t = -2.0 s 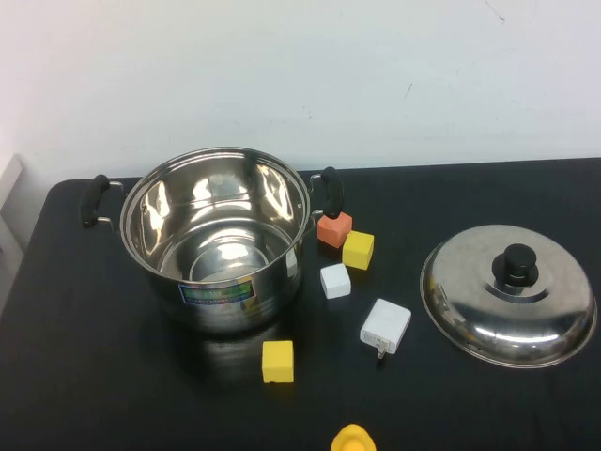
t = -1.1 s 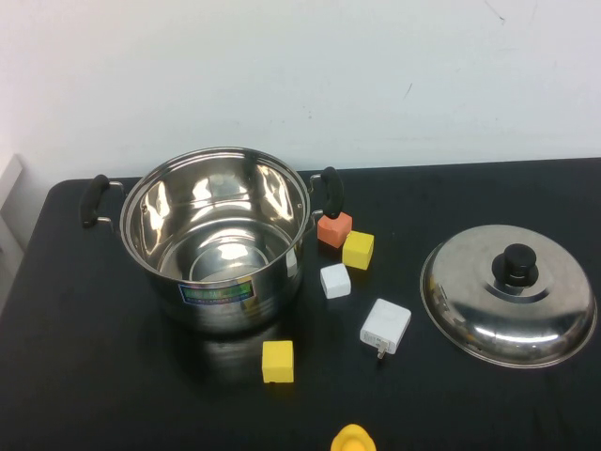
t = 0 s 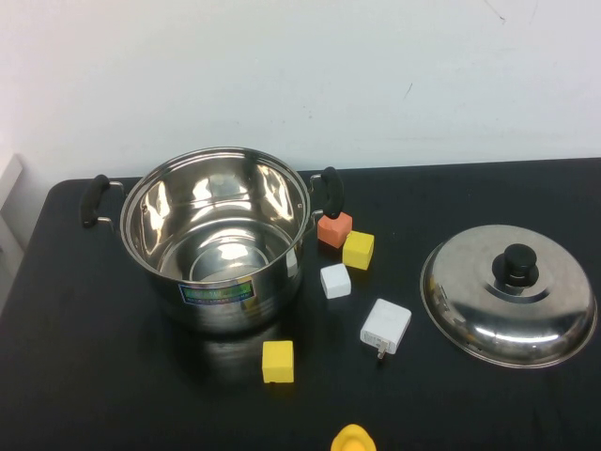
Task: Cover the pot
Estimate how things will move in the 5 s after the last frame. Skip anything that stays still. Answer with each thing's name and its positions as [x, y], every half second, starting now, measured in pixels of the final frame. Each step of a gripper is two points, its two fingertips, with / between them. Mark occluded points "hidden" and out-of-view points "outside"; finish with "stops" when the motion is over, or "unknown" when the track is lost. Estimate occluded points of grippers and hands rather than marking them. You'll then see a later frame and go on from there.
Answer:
steel pot lid with black knob: [508, 296] [508, 296] [508, 296] [508, 296] [509, 297] [512, 301] [515, 304] [500, 237] [336, 179] [235, 185] [220, 202]
black robot gripper: outside outside outside outside [509, 237]/[572, 219] [505, 257]/[555, 242] [502, 276]/[537, 266] [500, 210]/[531, 195] [314, 149]/[342, 133] [206, 161]/[236, 148] [192, 176]/[222, 163]

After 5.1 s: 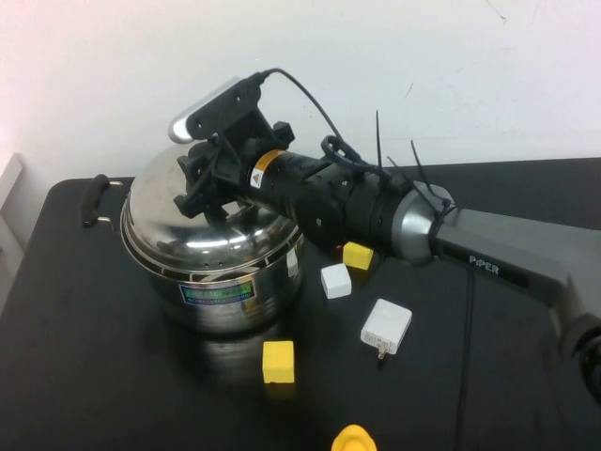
black robot gripper: [189, 179]/[220, 166] [185, 172]/[222, 157] [181, 166]/[224, 148] [206, 176]/[253, 155] [346, 245]/[387, 223] [486, 315]/[521, 292] [570, 357]/[599, 334] outside outside outside outside

